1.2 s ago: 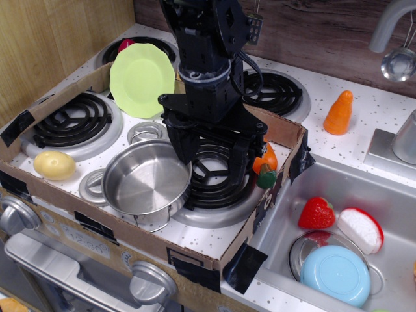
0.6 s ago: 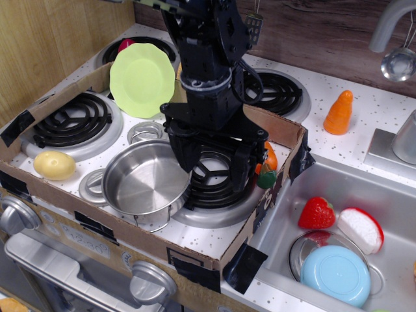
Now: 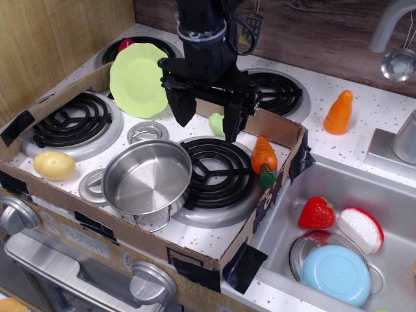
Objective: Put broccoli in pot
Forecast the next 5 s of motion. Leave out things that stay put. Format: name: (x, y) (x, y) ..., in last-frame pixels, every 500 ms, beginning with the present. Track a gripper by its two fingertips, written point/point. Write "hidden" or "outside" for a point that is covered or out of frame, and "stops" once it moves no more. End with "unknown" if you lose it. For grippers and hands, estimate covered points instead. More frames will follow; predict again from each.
green toy broccoli: (223, 123) (223, 123) (223, 123) (223, 123) (223, 124) (224, 124) (221, 115) (208, 97) (189, 113) (155, 158) (127, 192)
black robot gripper: (183, 126)/(230, 142) (191, 133)/(234, 146) (197, 124)/(237, 137) (203, 119)/(241, 132) (206, 122)/(241, 133) (209, 126)/(239, 135) (204, 115)/(236, 126) (189, 96)/(223, 110) (168, 114)/(205, 128) (150, 136)/(189, 149) (134, 147)/(177, 160)

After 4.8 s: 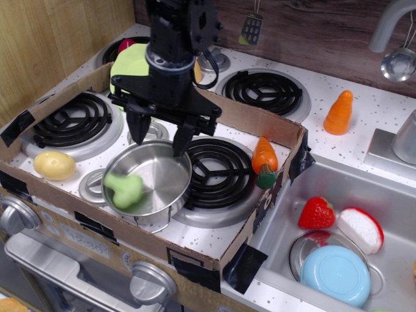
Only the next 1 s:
green toy broccoli: (125, 190) (130, 196) (131, 198)
black robot gripper: (138, 144)/(177, 157) (127, 151)/(177, 166) (130, 143)/(180, 158)

